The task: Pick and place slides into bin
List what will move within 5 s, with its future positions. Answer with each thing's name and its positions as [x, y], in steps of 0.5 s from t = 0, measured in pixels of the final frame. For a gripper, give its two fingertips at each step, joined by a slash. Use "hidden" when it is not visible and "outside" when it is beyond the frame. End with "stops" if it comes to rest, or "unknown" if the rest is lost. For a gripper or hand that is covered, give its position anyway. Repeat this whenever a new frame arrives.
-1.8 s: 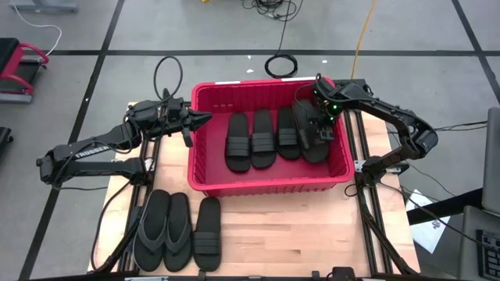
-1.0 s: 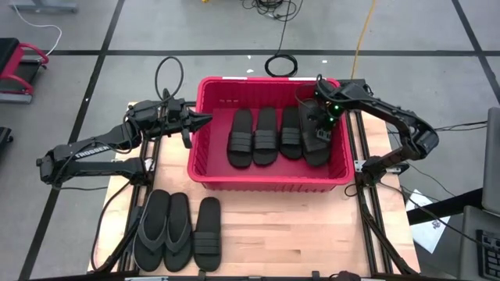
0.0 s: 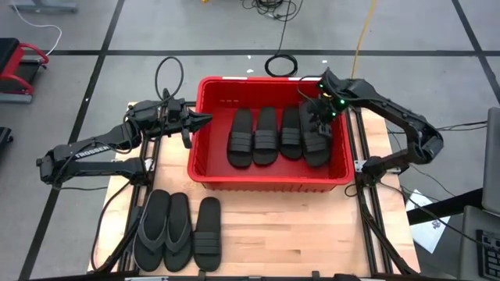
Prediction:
robot's right gripper: [309, 130]/[310, 122] [315, 133]/[315, 126] [318, 134]/[318, 127] [317, 135]/[318, 129] [318, 133]/[318, 133] [320, 133]/[320, 133] [318, 127]/[318, 126] [313, 107]/[315, 103] [340, 86]/[340, 86] [346, 85]/[346, 85] [352, 88]/[352, 88]

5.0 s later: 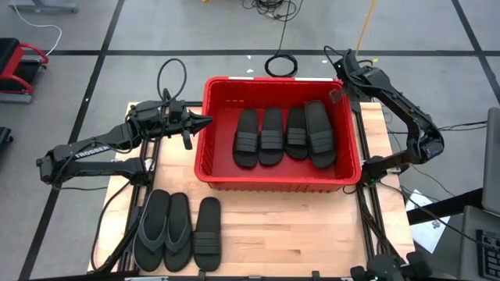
robot's left gripper: [212, 118]/[212, 119] [212, 118]/[212, 119] [218, 129]/[218, 130] [216, 129]/[216, 129] [209, 131]/[209, 131] [206, 132]/[206, 132] [212, 125]/[212, 126] [209, 115]/[210, 116] stops
robot's right gripper: [352, 88]/[352, 88] [349, 89]/[349, 89] [336, 77]/[336, 77] [333, 74]/[333, 74] [333, 74]/[333, 74] [333, 74]/[333, 74] [348, 78]/[348, 78] [347, 83]/[347, 83] [347, 83]/[347, 83] [345, 86]/[345, 86] [345, 90]/[345, 90]

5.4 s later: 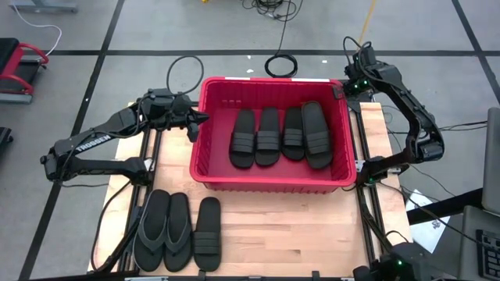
robot's left gripper: [209, 115]/[209, 116] [208, 116]/[209, 117] [214, 106]/[214, 108] [196, 117]/[196, 117] [187, 121]/[187, 121] [185, 112]/[185, 112] [194, 120]/[194, 120] [185, 169]/[185, 169] [192, 218]/[191, 218] [197, 227]/[194, 236] [204, 230]/[201, 241]
robot's right gripper: [342, 92]/[342, 92] [341, 90]/[341, 90] [336, 49]/[336, 49] [311, 67]/[311, 67] [297, 108]/[297, 108] [302, 150]/[302, 150] [283, 156]/[283, 156] [247, 183]/[247, 183] [259, 169]/[259, 169] [268, 163]/[268, 163] [268, 164]/[268, 164]

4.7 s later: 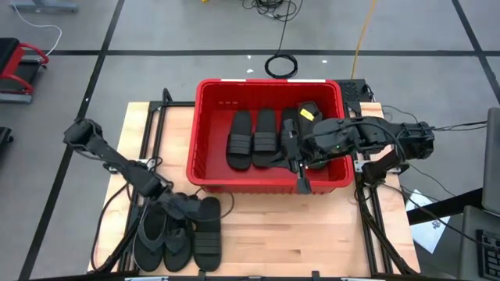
black slide sandal: [208, 234] [208, 234] [206, 239] [197, 242] [195, 219] [211, 173] [227, 127] [265, 113] [282, 119] [286, 128] [287, 128]
robot's left gripper: [199, 227]/[196, 239] [203, 233]/[200, 244] [201, 245]/[200, 246] [186, 265]/[186, 265] [186, 219]/[186, 220] [195, 170]/[195, 171] [213, 145]/[213, 145] [257, 125]/[257, 125] [271, 129]/[271, 129] [278, 138]/[278, 138] [280, 139]/[280, 139]
robot's right gripper: [268, 164]/[268, 164] [268, 164]/[268, 164] [268, 164]/[268, 164] [270, 160]/[270, 160] [286, 150]/[286, 150] [295, 120]/[295, 120] [304, 100]/[304, 100] [314, 95]/[314, 95] [317, 95]/[317, 95] stops

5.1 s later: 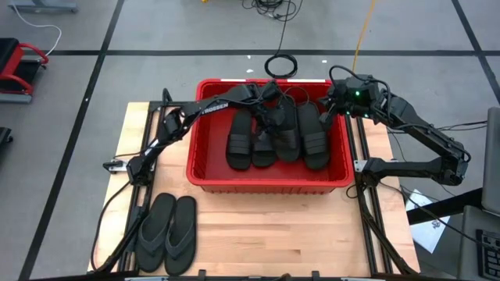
black slide sandal: [287, 128] [288, 124] [289, 119] [290, 116] [291, 119] [291, 122] [290, 123] [286, 123] [282, 123] [283, 120] [285, 116]
robot's left gripper: [279, 139]/[279, 139] [281, 138]/[280, 138] [283, 132]/[283, 132] [283, 128]/[283, 128] [285, 132]/[285, 132] [283, 135]/[283, 135] [282, 129]/[280, 132] [267, 110]/[264, 117] [232, 100]/[232, 100] [220, 124]/[220, 124] [207, 110]/[207, 110]
robot's right gripper: [317, 100]/[317, 100] [317, 101]/[317, 101] [307, 116]/[307, 116] [305, 125]/[306, 116] [299, 131]/[299, 120] [297, 134]/[296, 129] [299, 132]/[299, 132] [298, 131]/[298, 131] [288, 127]/[288, 127] [290, 124]/[290, 124] [291, 119]/[291, 119]

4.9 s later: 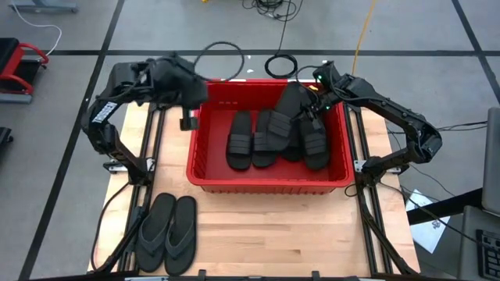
black slide sandal: [284, 117] [285, 114] [287, 125] [287, 133] [288, 134] [291, 132] stops
robot's left gripper: [209, 101]/[209, 101] [202, 116]/[202, 116] [212, 132]/[212, 132] [209, 126]/[209, 126] [211, 126]/[211, 126] [210, 124]/[210, 124] [210, 124]/[210, 124] [210, 124]/[209, 125] [210, 124]/[209, 125] [210, 120]/[210, 120] [208, 117]/[208, 117]
robot's right gripper: [291, 120]/[291, 119] [291, 117]/[291, 117] [291, 127]/[291, 127] [292, 134]/[292, 134] [297, 135]/[297, 135] [303, 134]/[303, 134] [306, 132]/[306, 132] [305, 132]/[305, 130] [308, 124]/[308, 120] [297, 96]/[297, 95] [304, 111]/[304, 111]

